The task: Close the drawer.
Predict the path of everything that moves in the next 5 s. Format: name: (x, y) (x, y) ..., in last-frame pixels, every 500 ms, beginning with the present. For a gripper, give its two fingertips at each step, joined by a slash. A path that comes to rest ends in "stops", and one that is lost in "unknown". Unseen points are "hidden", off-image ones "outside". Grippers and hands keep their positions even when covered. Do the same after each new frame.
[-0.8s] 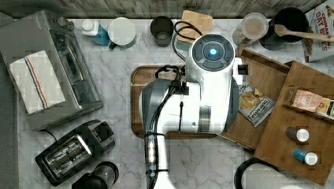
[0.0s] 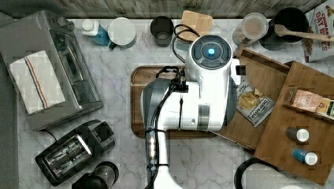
wooden drawer: (249, 101) (249, 101) (249, 101) (249, 101) (249, 101) (249, 101) (250, 101) (261, 106) (279, 113) (293, 119) (295, 120)
bag of potato chips: (250, 101) (250, 101) (250, 101) (250, 101) (250, 101) (250, 101) (251, 101) (261, 106) hidden hidden hidden
gripper: (200, 90)/(196, 87) (200, 82)/(196, 80) (198, 78)/(194, 75) (198, 71)/(194, 68) (200, 75)/(196, 73) (200, 76)/(197, 74) (208, 77)/(204, 76) (221, 84)/(217, 82) (242, 93)/(238, 91) (259, 100)/(255, 98) (259, 100)/(255, 98)

